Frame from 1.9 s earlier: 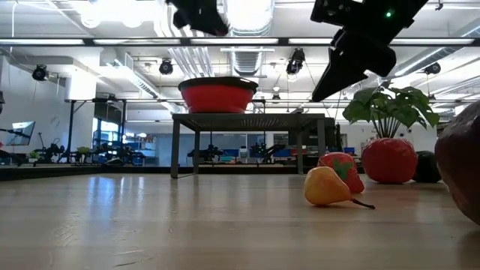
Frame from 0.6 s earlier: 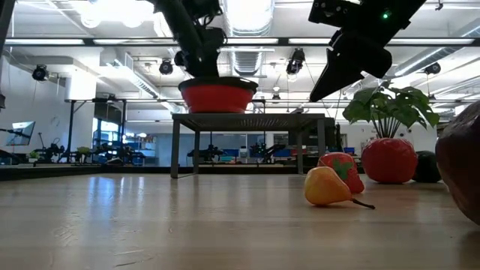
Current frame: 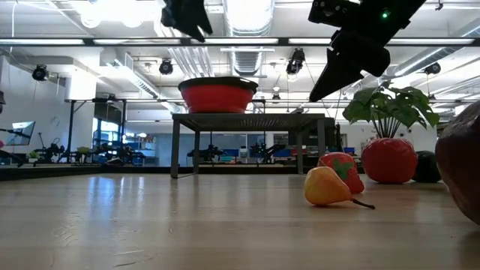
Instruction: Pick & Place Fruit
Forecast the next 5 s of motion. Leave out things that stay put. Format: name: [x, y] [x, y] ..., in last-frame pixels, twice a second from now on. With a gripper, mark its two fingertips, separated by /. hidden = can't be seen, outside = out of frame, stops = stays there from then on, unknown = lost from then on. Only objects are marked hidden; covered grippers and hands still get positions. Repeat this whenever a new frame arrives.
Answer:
red strawberry: [347, 176] [347, 176] [347, 176] [347, 176] [347, 176] [347, 176] [347, 176] [347, 176] [331, 124] [316, 83] [311, 76]
robot's left gripper: [202, 41]/[210, 33] [202, 8]/outside [189, 22]/[184, 0] [186, 25]/[178, 2] [185, 30]/[177, 8] [185, 31]/[177, 8] [184, 33]/[177, 9] [184, 36]/[176, 13] [183, 47]/[175, 29] [207, 49]/[194, 42] [272, 37]/[269, 35]
robot's right gripper: [311, 100]/[312, 97] [305, 89]/[305, 88] [309, 71]/[308, 74] [312, 82]/[309, 87] [321, 123]/[317, 126] [334, 146]/[330, 145] [340, 189]/[337, 181] [341, 191]/[339, 186] [326, 137]/[323, 138] [307, 89]/[306, 94] [301, 80]/[301, 84]

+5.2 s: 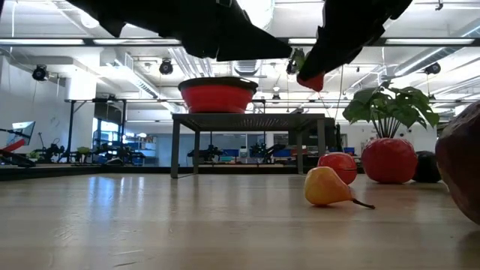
red strawberry: [310, 73] [306, 71] [305, 70] [304, 69] [297, 65] [281, 56] [253, 39] hidden hidden hidden hidden
robot's left gripper: [284, 47]/[286, 49] [295, 41]/[298, 39] [295, 47]/[297, 46] [296, 47]/[296, 47] [296, 47]/[296, 47] [287, 47]/[287, 47] [253, 10]/[253, 10] [229, 52]/[229, 52] [227, 80]/[228, 79] [215, 62]/[221, 57] [194, 30]/[196, 22]
robot's right gripper: [301, 80]/[300, 84] [298, 76]/[296, 80] [296, 75]/[295, 79] [295, 75]/[294, 78] [295, 75]/[294, 78] [314, 79]/[312, 84] [331, 100]/[329, 100] [333, 104]/[331, 103] [334, 106]/[331, 105] [328, 104]/[326, 103] [322, 71]/[322, 71]

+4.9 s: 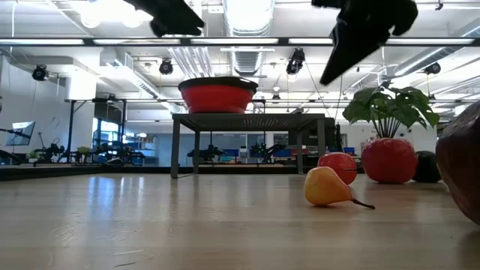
robot's left gripper: [200, 33]/[203, 26] [167, 24]/[165, 13] [158, 54]/[155, 41] [156, 58]/[153, 44] [152, 55]/[149, 40] [156, 48]/[153, 32] [196, 31]/[189, 15] [258, 48]/[256, 35] [283, 96]/[284, 85] [314, 139]/[317, 136] [316, 171]/[318, 174]
robot's right gripper: [322, 85]/[322, 85] [345, 33]/[345, 33] [379, 34]/[379, 35] stops

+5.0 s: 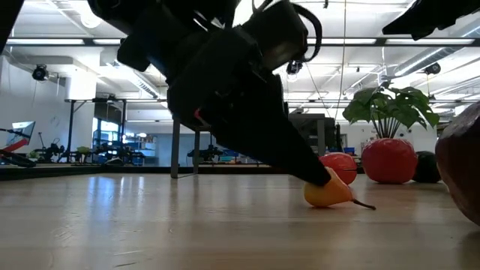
yellow pear: [328, 187] [328, 187] [321, 161] [292, 82] [249, 18] [224, 61] hidden hidden hidden hidden hidden
robot's left gripper: [316, 171]/[318, 174] [324, 186]/[328, 192] [325, 186]/[327, 189] [294, 69]/[296, 68] [233, 16]/[239, 13] [215, 64]/[221, 62] [219, 90]/[225, 89] [215, 85]/[224, 83] [204, 64]/[213, 60] [204, 41]/[215, 33] [199, 46]/[207, 34]
robot's right gripper: [382, 33]/[382, 33] [382, 33]/[382, 33] [382, 33]/[382, 33] [382, 33]/[382, 34] [382, 33]/[382, 34] [383, 34]/[382, 34] [383, 35]/[383, 35] [383, 35]/[383, 35] [383, 35]/[383, 36] [382, 41]/[382, 41] [371, 72]/[370, 72]

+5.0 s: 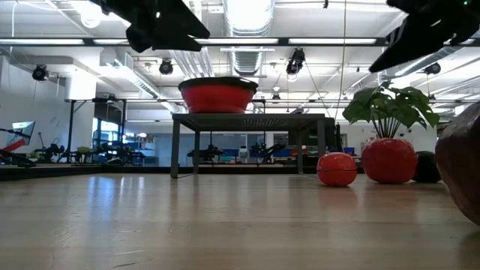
red toy tomato: [337, 170] [337, 170] [337, 170] [337, 152] [338, 124] [340, 92] [345, 62] [344, 107] [344, 152] [319, 167] [282, 171]
robot's left gripper: [199, 46]/[207, 34] [191, 46]/[196, 29] [189, 46]/[192, 28] [189, 45]/[192, 27] [189, 46]/[192, 28] [192, 31]/[188, 27] [243, 24]/[241, 40] [296, 27]/[295, 50] [309, 36]/[309, 60] [265, 68]/[266, 92] [235, 98]/[237, 120]
robot's right gripper: [371, 72]/[370, 72] [354, 106]/[348, 104] [345, 144]/[337, 137] [338, 185]/[330, 174] [332, 176]/[325, 169] [339, 83]/[320, 102] [349, 51]/[326, 77] [350, 48]/[326, 74] [344, 52]/[321, 76] [351, 106]/[337, 116] [316, 144]/[308, 142]

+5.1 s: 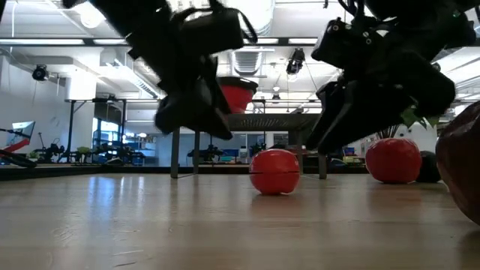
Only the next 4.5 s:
red toy tomato: [275, 172] [275, 172] [276, 173] [280, 173] [287, 173] [287, 173] [282, 171] [260, 112] [226, 13] [214, 39]
robot's left gripper: [227, 107]/[228, 131] [242, 125]/[244, 141] [254, 147]/[259, 155] [256, 158]/[261, 162] [271, 187]/[278, 196] [281, 179]/[288, 188] [282, 178]/[290, 186] [268, 134]/[273, 137] [227, 23]/[238, 21] [215, 66]/[226, 63]
robot's right gripper: [318, 152]/[307, 148] [325, 154]/[304, 149] [320, 157]/[304, 152] [317, 156]/[301, 153] [323, 178]/[306, 173] [311, 194]/[298, 189] [309, 192]/[300, 189] [342, 180]/[327, 177] [327, 147]/[319, 147] [325, 146]/[318, 146]

